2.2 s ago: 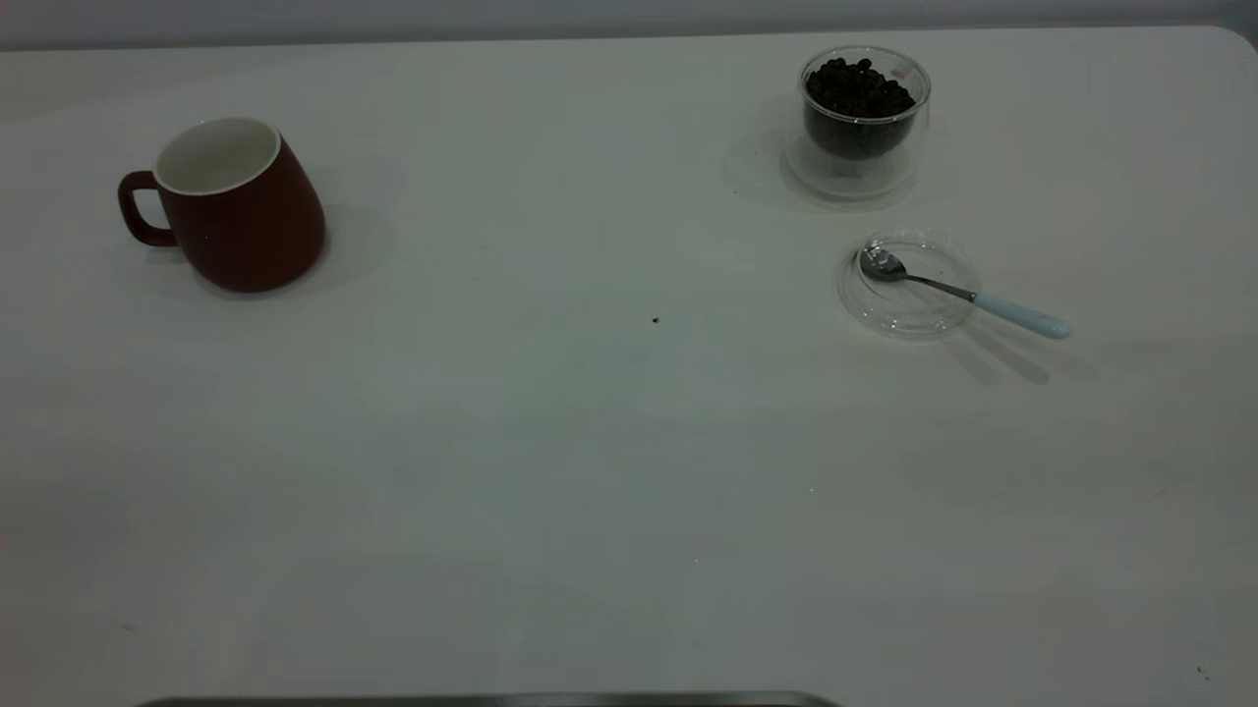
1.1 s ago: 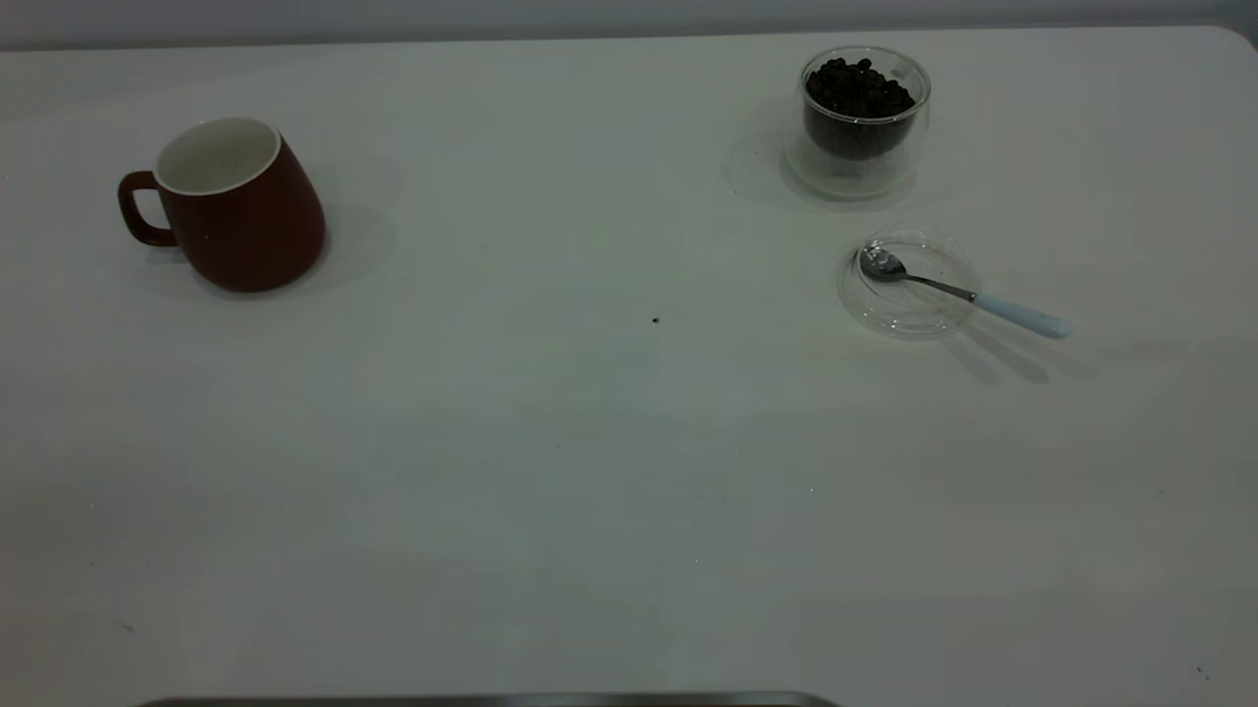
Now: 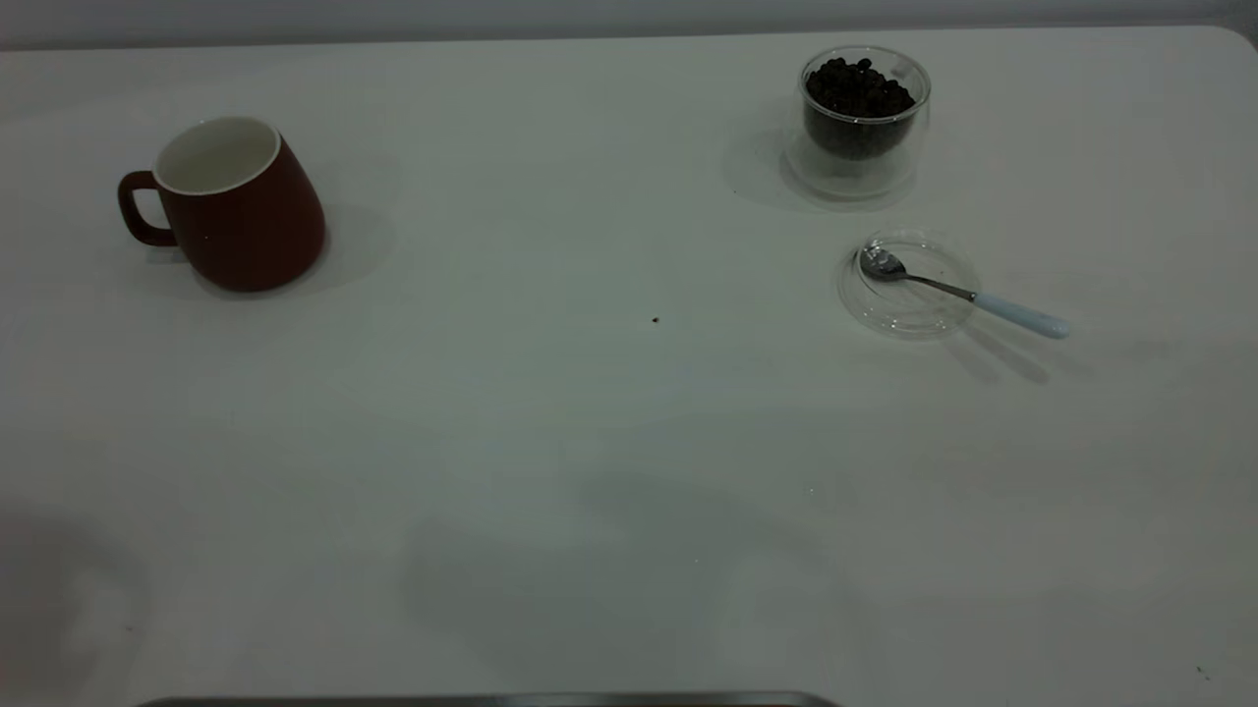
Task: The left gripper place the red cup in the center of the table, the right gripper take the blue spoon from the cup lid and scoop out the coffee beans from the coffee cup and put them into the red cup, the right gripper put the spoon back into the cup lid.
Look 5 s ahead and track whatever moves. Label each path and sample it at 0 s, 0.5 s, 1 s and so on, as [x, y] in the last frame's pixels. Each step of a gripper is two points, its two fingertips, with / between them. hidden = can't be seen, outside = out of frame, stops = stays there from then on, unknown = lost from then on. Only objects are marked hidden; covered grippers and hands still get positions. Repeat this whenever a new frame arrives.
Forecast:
red cup: [232, 204] [232, 204] [232, 204] [232, 202] [250, 198] [453, 180] [580, 171] stops
robot's left gripper: outside outside outside/[12, 143] [101, 136]/[103, 201] [168, 144]/[166, 209] [383, 129]/[383, 197] [519, 103]/[526, 174] outside outside outside outside

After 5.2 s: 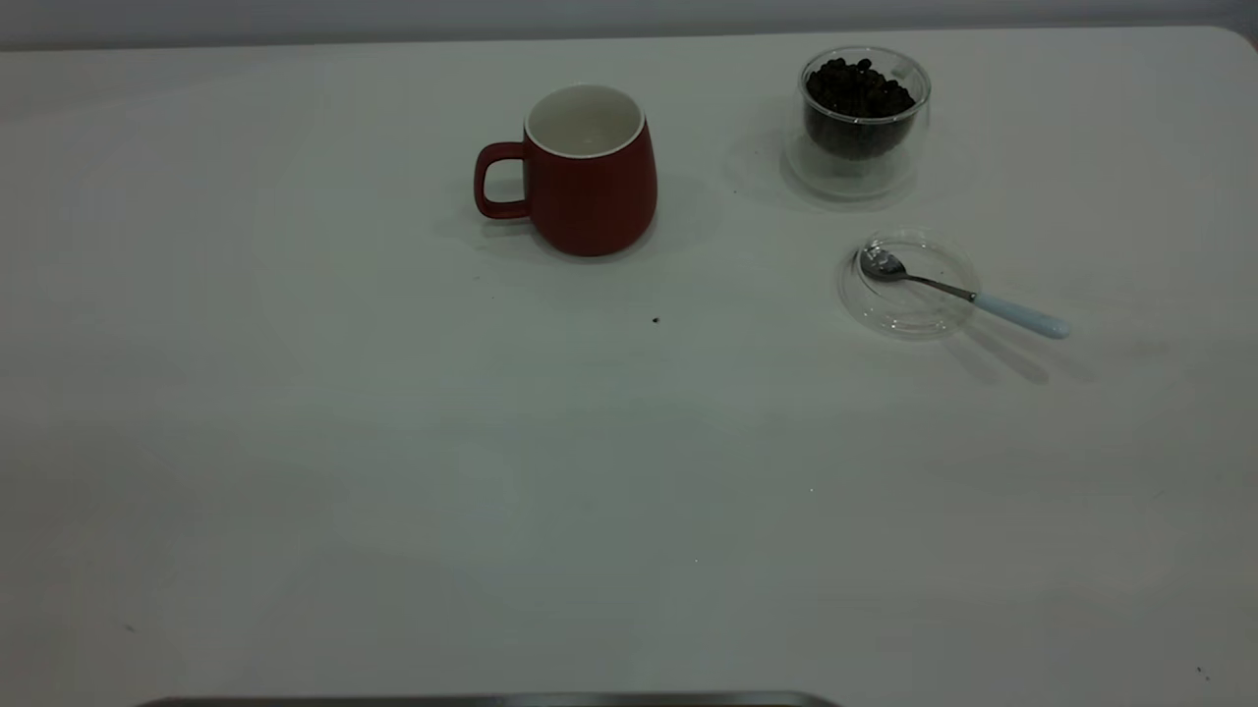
robot's right gripper: outside outside outside outside outside outside [1082, 172]/[1133, 260] [1053, 290]/[1089, 373] [1021, 290]/[1049, 365] [1009, 298]/[1032, 365] [1014, 313]/[1023, 342]

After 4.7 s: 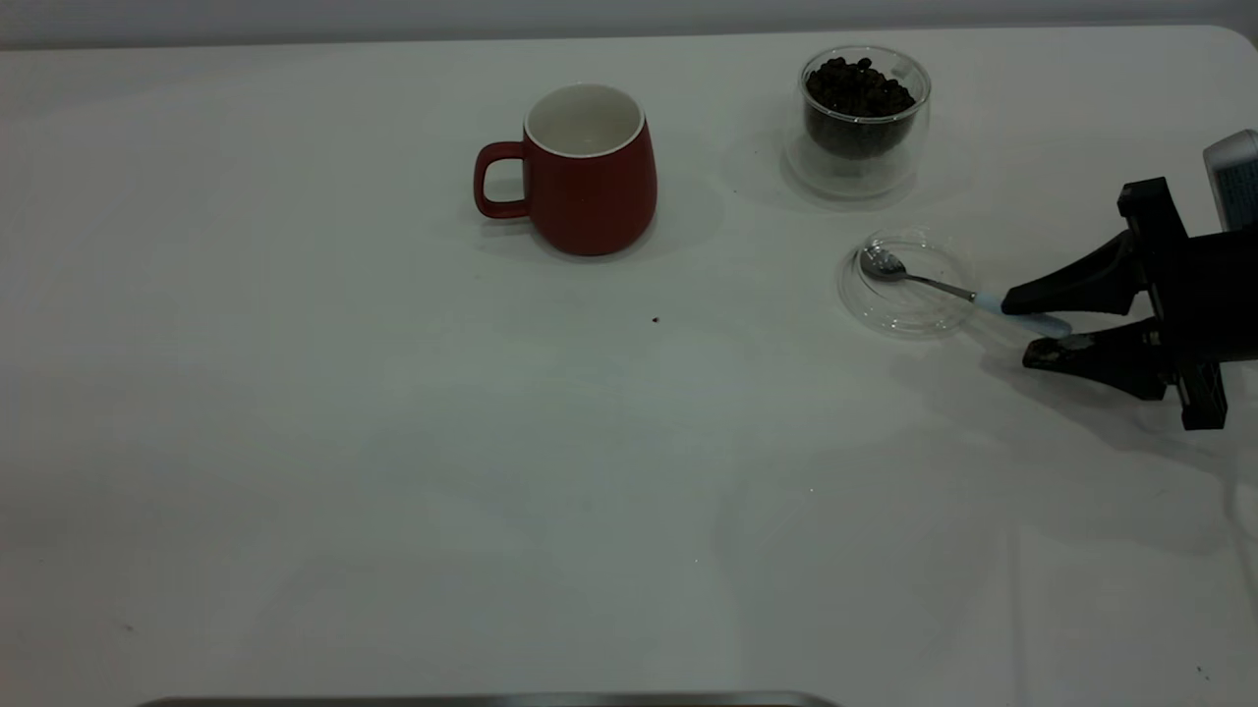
blue-handled spoon: [963, 293] [959, 283] [957, 275] [979, 264] [1003, 155] [1004, 67] [980, 56] [953, 77] [933, 91] [921, 100] [934, 88]
robot's right gripper: [1011, 305]/[1029, 357] [1011, 306]/[1018, 329] [1009, 298]/[1012, 313] [1035, 287]/[1040, 301] [1070, 187]/[1076, 202] [1063, 74]/[1070, 87] [1014, 68]/[1025, 77] [997, 97]/[1010, 104] [980, 103]/[993, 111] [945, 117]/[956, 126] [980, 74]/[988, 87]

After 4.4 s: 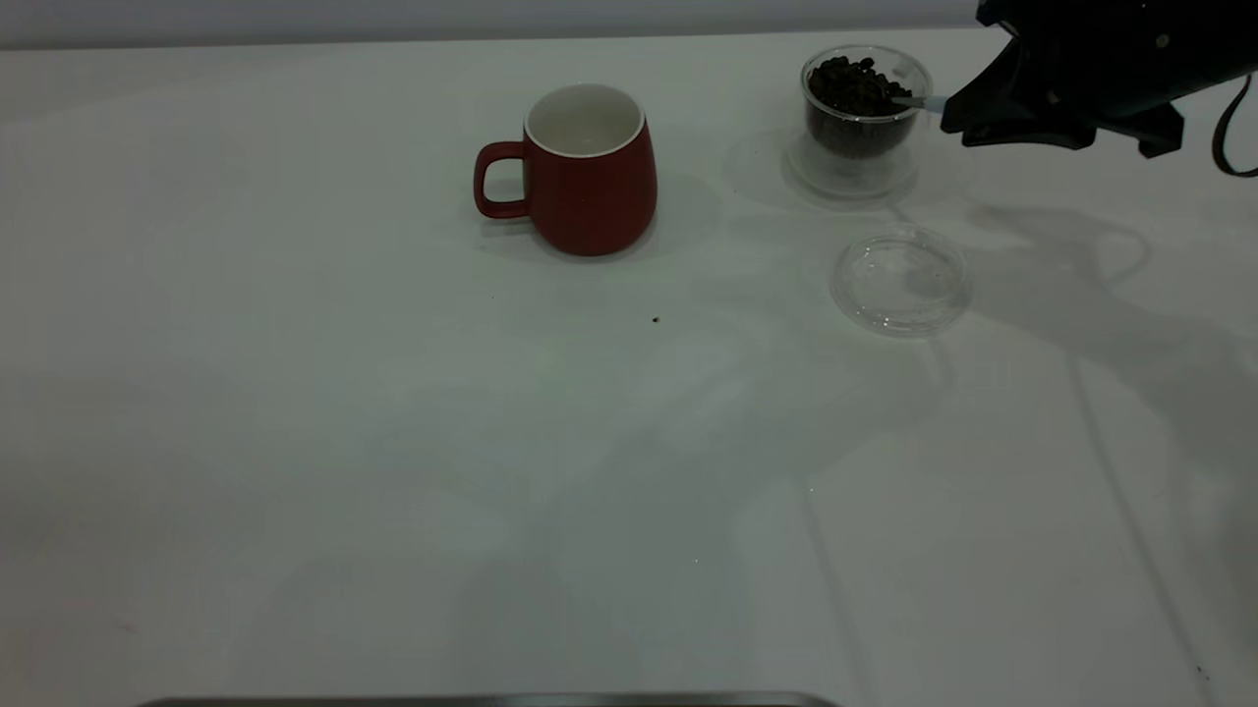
blue-handled spoon: [918, 102] [932, 90] [946, 79] [942, 103] [925, 108] [920, 105] [922, 96] [916, 88] [878, 66] [839, 44] [709, 35]
spoonful of coffee beans: [855, 88] [855, 88] [855, 88] [855, 88] [855, 88] [851, 90] [846, 85] [833, 74] [793, 50] [753, 26] [624, 22]
robot's right gripper: [949, 118]/[960, 127] [973, 84]/[982, 96] [984, 90]/[991, 103] [980, 121]/[990, 131] [963, 119]/[971, 131] [957, 112]/[965, 126] [961, 111]/[967, 126] [979, 86]/[982, 103] [1002, 45]/[1002, 63] [918, 46]/[919, 65] [752, 44]/[756, 62]

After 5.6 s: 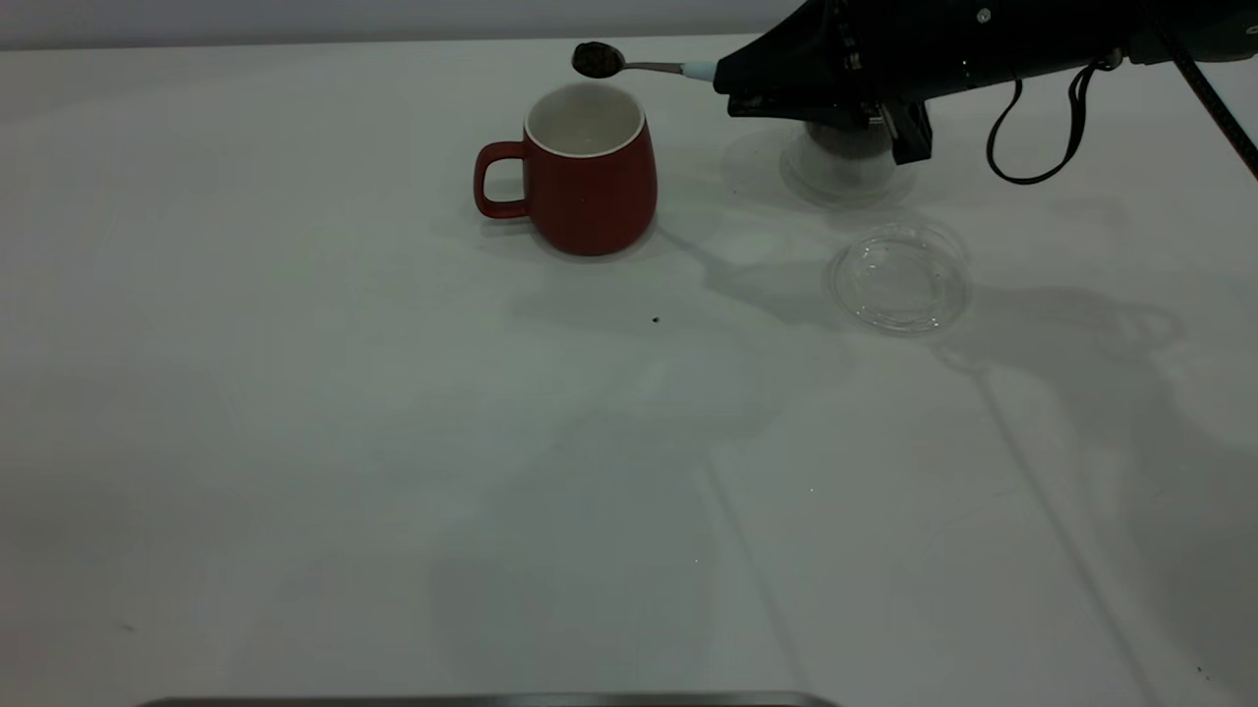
blue-handled spoon: [676, 69] [684, 88] [741, 81] [888, 107] [997, 214] [989, 255] [972, 260] [963, 267] [953, 281] stops
spoonful of coffee beans: [598, 57] [590, 96] hidden hidden hidden hidden hidden hidden hidden hidden hidden
robot's right gripper: [726, 79]/[734, 93] [741, 115]/[750, 117] [755, 59]/[765, 67] [969, 137]/[976, 154] [1079, 217]/[1085, 234] [1037, 278]/[1043, 294] [1019, 282]/[1023, 298] [1012, 255]/[1019, 286] [1008, 266]/[1025, 324] [1056, 329]/[1100, 394] outside

